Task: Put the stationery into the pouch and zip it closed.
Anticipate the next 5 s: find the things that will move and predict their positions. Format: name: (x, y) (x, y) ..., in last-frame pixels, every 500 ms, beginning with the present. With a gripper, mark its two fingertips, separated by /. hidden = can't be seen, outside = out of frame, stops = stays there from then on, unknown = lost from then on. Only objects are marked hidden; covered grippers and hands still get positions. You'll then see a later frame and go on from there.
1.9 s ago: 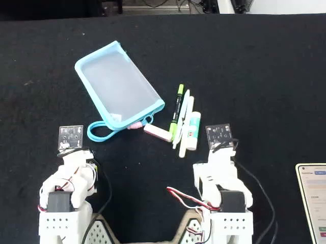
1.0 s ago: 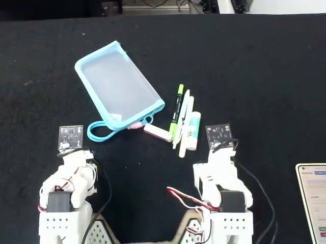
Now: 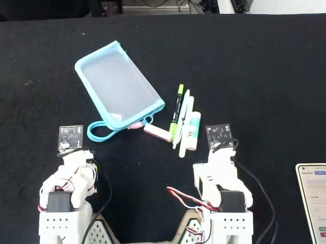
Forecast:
left gripper: (88, 165)/(93, 166) (88, 165)/(93, 166) (88, 165)/(93, 166) (54, 153)/(59, 153) (27, 148)/(32, 146) (17, 149)/(22, 147) (45, 143)/(50, 143) (64, 135)/(72, 135) (55, 125)/(72, 121) (61, 129)/(80, 125) (69, 138)/(88, 135)
right gripper: (209, 164)/(213, 163) (209, 164)/(213, 163) (201, 154)/(205, 153) (197, 136)/(201, 134) (207, 123)/(212, 121) (226, 120)/(230, 118) (191, 124)/(195, 121) (160, 126)/(166, 122) (153, 114)/(163, 109) (149, 113)/(163, 109) (149, 120)/(163, 116)

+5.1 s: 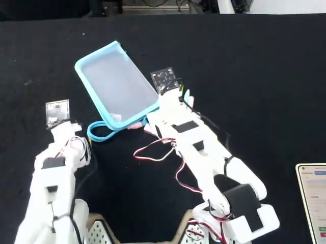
translucent blue zipper pouch: (119, 86) (119, 86) (119, 86) (115, 83) (114, 84) (113, 84) (112, 84) stops
left gripper: (71, 139)/(89, 137) (72, 142)/(90, 139) (72, 142)/(90, 139) (72, 141)/(91, 138) (67, 142)/(85, 138) (62, 143)/(79, 138) (61, 143)/(77, 138) stops
right gripper: (150, 120)/(163, 117) (151, 122)/(165, 119) (142, 124)/(155, 121) (139, 119)/(150, 117) (141, 119)/(153, 116) (144, 118)/(155, 115) (139, 119)/(150, 117) (134, 121)/(146, 118) (132, 122)/(143, 120) (129, 123)/(140, 122) (138, 125)/(143, 124)

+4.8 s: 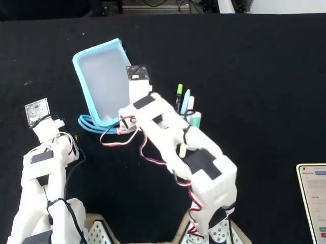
translucent blue zipper pouch: (108, 84) (113, 85) (125, 96) (125, 98) (125, 100) (125, 100) (123, 97) (121, 95) (119, 90) (118, 88) (118, 87)
pink and white eraser: hidden (162, 138) (160, 144) (155, 143) (152, 143) (152, 143) hidden hidden (155, 144) stops
right gripper: (131, 126)/(137, 125) (148, 125)/(152, 123) (155, 127)/(159, 125) (158, 136)/(163, 133) (160, 143)/(166, 140) (154, 142)/(164, 139) (152, 138)/(162, 135) (149, 134)/(161, 131) (156, 125)/(169, 125) (144, 123)/(157, 123) (140, 125)/(153, 125)

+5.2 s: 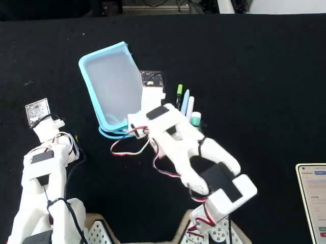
translucent blue zipper pouch: (118, 87) (118, 87) (118, 87) (118, 87) (119, 93) (125, 106) (125, 106) (127, 108) (129, 110) stops
right gripper: (140, 125)/(152, 126) (152, 123)/(164, 123) (143, 127)/(153, 127) (147, 130)/(151, 129) (148, 129)/(152, 127) (158, 147)/(162, 145) (155, 157)/(159, 156) (160, 158)/(164, 157) (166, 160)/(170, 158) (162, 161)/(166, 161) (169, 157)/(173, 157)

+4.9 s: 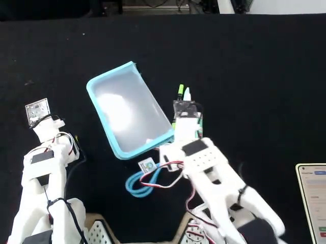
translucent blue zipper pouch: (129, 111) (127, 110) (129, 111) (130, 118) (130, 118) (129, 115) (122, 103) (113, 94) (105, 94) (95, 98) (101, 107)
left gripper: (60, 141)/(76, 136) (60, 141)/(76, 136) (60, 141)/(76, 136) (60, 141)/(76, 136) (60, 141)/(76, 136) (62, 137)/(79, 133) (74, 120)/(93, 119) (81, 116)/(101, 116) (83, 122)/(103, 122) (91, 121)/(112, 122) (60, 135)/(79, 135)
right gripper: (171, 157)/(175, 157) (160, 160)/(165, 160) (184, 156)/(188, 153) (185, 170)/(188, 167) (178, 167)/(181, 163) (171, 152)/(174, 149) (167, 124)/(170, 121) (153, 104)/(156, 101) (132, 102)/(135, 99) (129, 112)/(132, 109) (119, 139)/(121, 135)

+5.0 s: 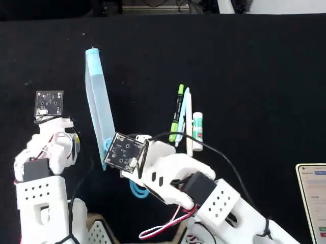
translucent blue zipper pouch: (101, 107) (99, 107) (90, 114) (90, 112) (87, 111) (80, 110) (86, 115) (86, 117) (86, 118) (84, 114) (84, 114)
left gripper: (60, 135)/(79, 135) (56, 132)/(76, 133) (68, 139)/(88, 143) (72, 140)/(91, 146) (62, 114)/(87, 117) (59, 113)/(83, 114) (60, 129)/(82, 130) (56, 136)/(77, 139) (73, 144)/(94, 146) (76, 144)/(97, 145) (79, 138)/(101, 140)
right gripper: (119, 139)/(121, 135) (118, 141)/(120, 137) (118, 159)/(119, 155) (119, 152)/(121, 148) (118, 146)/(120, 142) (116, 140)/(118, 136) (119, 133)/(121, 129) (116, 127)/(119, 123) stops

